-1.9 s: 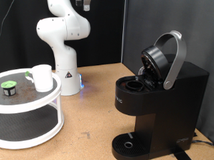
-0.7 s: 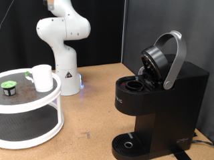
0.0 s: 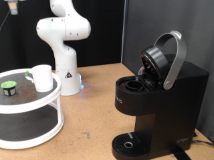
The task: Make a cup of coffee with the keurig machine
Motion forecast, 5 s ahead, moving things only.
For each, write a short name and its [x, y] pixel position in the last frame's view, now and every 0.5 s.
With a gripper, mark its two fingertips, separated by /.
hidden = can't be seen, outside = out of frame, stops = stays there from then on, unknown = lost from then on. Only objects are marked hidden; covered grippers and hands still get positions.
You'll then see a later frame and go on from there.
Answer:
robot gripper: [14, 14]/[14, 9] [12, 16]/[10, 12] [19, 28]/[9, 23] [16, 34]/[9, 31] [14, 40]/[9, 39] [12, 53]/[9, 52] [12, 60]/[10, 59] [17, 75]/[2, 71] [17, 83]/[0, 79] [17, 89]/[0, 84] [14, 89]/[1, 85]

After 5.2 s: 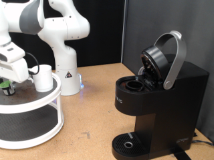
coffee pod with green lid: [7, 88] [4, 73] [14, 66] [24, 58] [36, 49] [50, 39] [58, 41] [76, 39] [101, 33] [117, 32] [119, 39]
robot gripper: [12, 89]/[2, 85] [8, 75]/[0, 71] [16, 66]/[9, 64] [24, 56]/[19, 57] [36, 46]/[30, 48] [49, 37]/[43, 40] [56, 39]/[51, 41] [75, 37]/[69, 38] [104, 31]/[95, 31] [121, 30]/[109, 29] [124, 38]/[112, 35]

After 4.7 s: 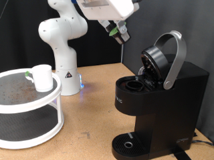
coffee pod with green lid: [120, 34] [118, 42] [125, 59] [131, 74] [132, 78] [133, 82] [134, 87] stops
robot gripper: [125, 32]/[112, 31] [124, 41]/[111, 38] [131, 60]/[119, 55] [137, 77]/[125, 70] [138, 81]/[126, 74] [139, 85]/[127, 77] [142, 89]/[125, 79] [136, 82]/[118, 72] [129, 72]/[113, 64] [131, 58]/[115, 52] [135, 36]/[120, 33]

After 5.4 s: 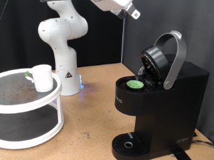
black Keurig lid with silver handle: [163, 60] [163, 60] [163, 60] [163, 60] [163, 60] [162, 60] [157, 61] [151, 65] [146, 71] [144, 76] [143, 79]
robot gripper: [138, 17]/[123, 17] [165, 10]/[147, 9] [191, 14]/[170, 13] [201, 20]/[184, 18] [193, 28]/[185, 27] [186, 35]/[183, 34] [175, 35]/[171, 34] [158, 40]/[155, 38] [141, 49]/[138, 48] [129, 59]/[126, 58] [122, 67]/[119, 65]

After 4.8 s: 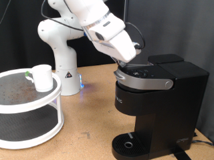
robot gripper: [123, 66]/[120, 64] [121, 68]/[118, 67] [117, 61]/[115, 59] [113, 53]/[111, 51] [106, 46]/[105, 44] [91, 42]/[91, 40] [85, 38]/[86, 36] [69, 37]/[69, 36] [54, 35]/[54, 33] [44, 36]/[45, 34] [29, 38]/[30, 36]

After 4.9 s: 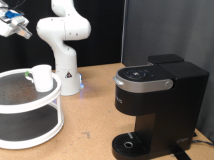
white mug: [41, 78] [41, 78] [41, 78] [41, 78] [41, 78] [41, 78] [41, 78] [42, 77] [42, 75] [45, 70] [51, 67]
robot gripper: [29, 37]/[31, 35] [25, 40]/[27, 38] [23, 48]/[25, 46] [22, 56]/[27, 54] [20, 63]/[30, 59] [23, 70]/[34, 63] [26, 75]/[36, 66] [28, 75]/[35, 68] [30, 72]/[33, 69] [33, 68]/[35, 66] [38, 65]/[40, 62]

